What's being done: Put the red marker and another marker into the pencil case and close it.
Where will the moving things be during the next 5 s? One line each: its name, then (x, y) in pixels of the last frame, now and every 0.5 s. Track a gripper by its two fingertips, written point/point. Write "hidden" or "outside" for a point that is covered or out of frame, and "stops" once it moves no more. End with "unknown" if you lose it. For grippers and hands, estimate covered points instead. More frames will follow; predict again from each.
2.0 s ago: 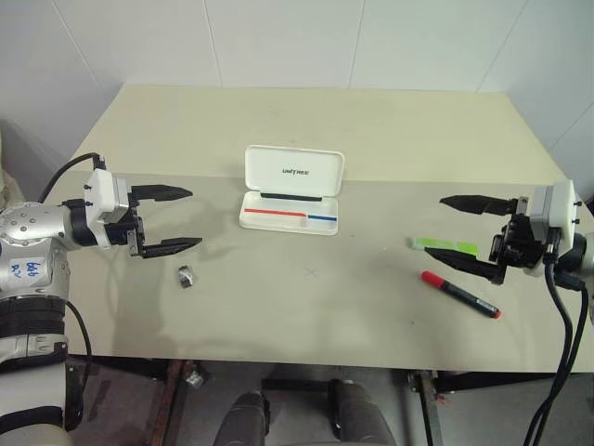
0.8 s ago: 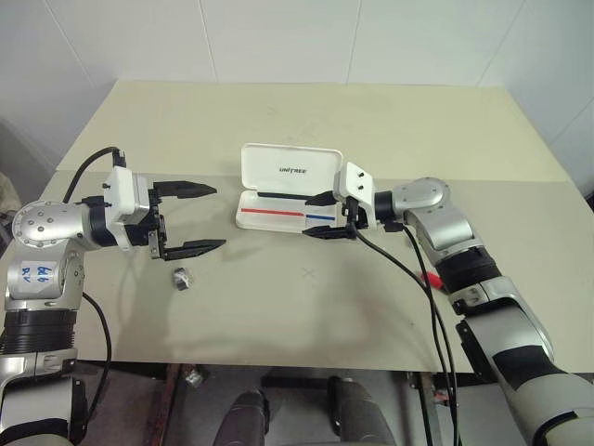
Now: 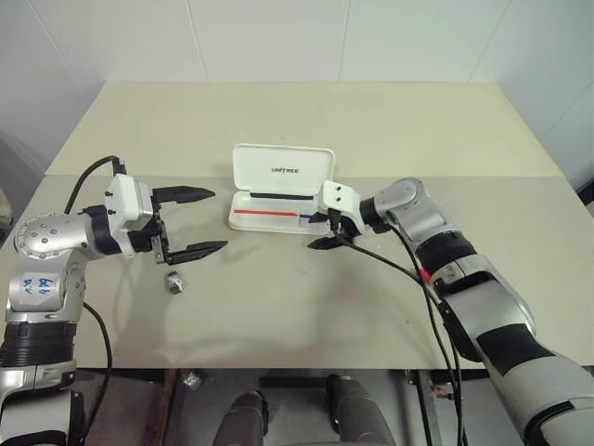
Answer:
white pencil case: (282, 189) (284, 186) (314, 201) (331, 236) (333, 240) (333, 240) (335, 240) (338, 240) (339, 240) (330, 239) (328, 239)
red and black marker: (460, 295) (460, 295) (460, 295) (460, 295) (460, 295) (460, 295) (466, 296) (466, 296) (463, 301) (445, 280) (375, 250)
small black and grey eraser: (175, 282) (175, 282) (175, 282) (182, 279) (182, 279) (182, 279) (184, 278) (188, 276) (188, 276) (182, 278) (175, 282)
left gripper: (215, 194)/(228, 242) (212, 192)/(225, 242) (223, 203)/(232, 253) (235, 214)/(241, 262) (239, 210)/(245, 259) (239, 210)/(246, 259) (252, 216)/(255, 265) (283, 227)/(277, 280) (286, 228)/(278, 282) (273, 221)/(268, 274) (242, 215)/(244, 265)
right gripper: (307, 221)/(307, 246) (310, 223)/(308, 232) (345, 238)/(344, 246) (364, 278)/(362, 287) (359, 284)/(363, 305) (350, 278)/(360, 321) (384, 249)/(382, 292) (452, 276)/(440, 312) (464, 296)/(458, 311) (448, 278)/(445, 288) (377, 245)/(375, 257)

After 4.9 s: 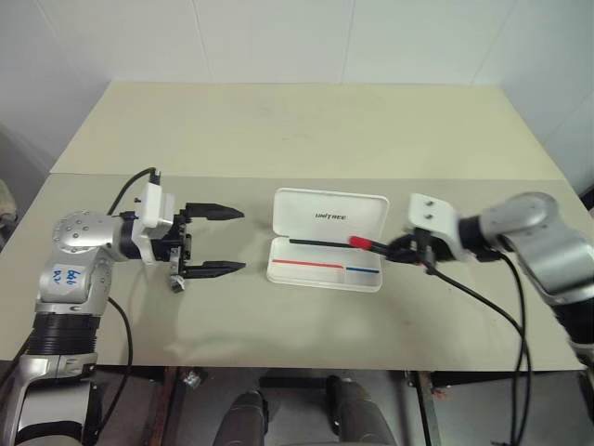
red and black marker: (386, 251) (331, 247) (327, 253) stops
green highlighter: hidden hidden (438, 243) (438, 243) (438, 243) (438, 243) (437, 245) (446, 247) (412, 260) (361, 271) (336, 270)
left gripper: (245, 216)/(246, 265) (232, 215)/(239, 264) (233, 214)/(240, 263) (255, 209)/(259, 260) (277, 205)/(278, 258) (296, 212)/(294, 266) (296, 221)/(295, 275) (291, 224)/(290, 278) (278, 225)/(278, 275) (265, 223)/(265, 270) (260, 219)/(262, 266)
right gripper: (388, 246)/(386, 257) (334, 242)/(332, 255) (323, 231)/(321, 261) (367, 228)/(365, 260) (411, 225)/(409, 259) (428, 225)/(425, 258) (430, 232)/(427, 254) (441, 236)/(438, 252) (407, 249)/(406, 267) (356, 260)/(354, 278) (330, 259)/(329, 277)

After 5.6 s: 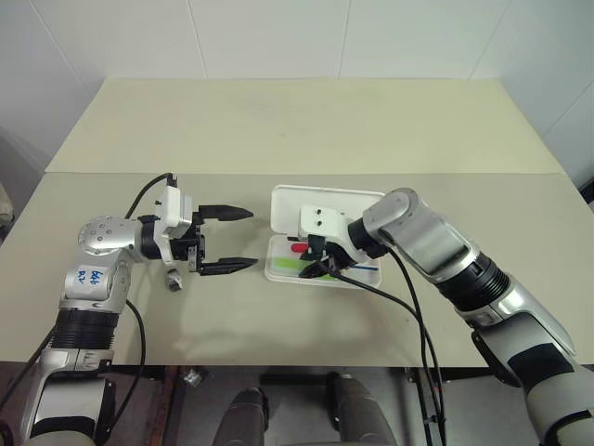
small black and grey eraser: (175, 282) (175, 282) (175, 282) (175, 282) (175, 282) (175, 282) (175, 282) (171, 278) (187, 250) (267, 247) (332, 253)
left gripper: (254, 215)/(258, 260) (253, 212)/(258, 259) (225, 218)/(243, 252) (185, 237)/(222, 251) (137, 261)/(191, 260) (143, 269)/(193, 268) (148, 276)/(194, 276) (162, 277)/(175, 276) (180, 250)/(192, 254) (261, 243)/(268, 252) (329, 246)/(333, 258)
right gripper: (300, 258)/(298, 276) (287, 235)/(288, 271) (305, 226)/(312, 269) (337, 210)/(342, 253) (363, 200)/(367, 242) (365, 202)/(366, 245) (367, 203)/(366, 247) (368, 202)/(366, 246) (394, 198)/(389, 242) (419, 217)/(407, 257) (438, 235)/(422, 271)

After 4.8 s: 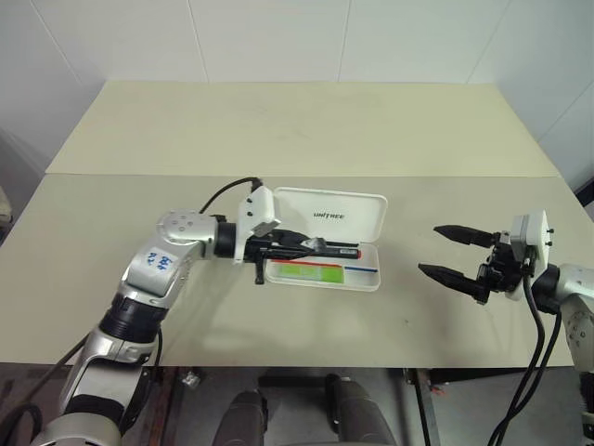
white pencil case: (328, 239) (328, 239) (328, 239) (328, 239) (328, 239) (328, 239) (328, 239) (328, 241) (326, 254) (325, 262) (325, 262)
small black and grey eraser: (315, 245) (358, 263) (367, 270) (364, 276) (363, 278) (363, 278) (363, 278) (363, 278) hidden hidden hidden
left gripper: (310, 239)/(314, 251) (353, 257)/(357, 269) (364, 262)/(366, 276) (380, 243)/(378, 278) (335, 226)/(332, 257) (248, 215)/(247, 223) (251, 195)/(251, 198) (275, 192)/(276, 195) (291, 236)/(291, 240) (304, 264)/(304, 267) (277, 241)/(277, 245)
right gripper: (433, 229)/(418, 266) (440, 239)/(421, 275) (448, 238)/(425, 275) (445, 230)/(420, 267) (430, 220)/(412, 260) (410, 209)/(403, 255) (408, 208)/(402, 255) (409, 212)/(400, 258) (409, 215)/(399, 260) (408, 216)/(395, 261) (402, 217)/(393, 266)

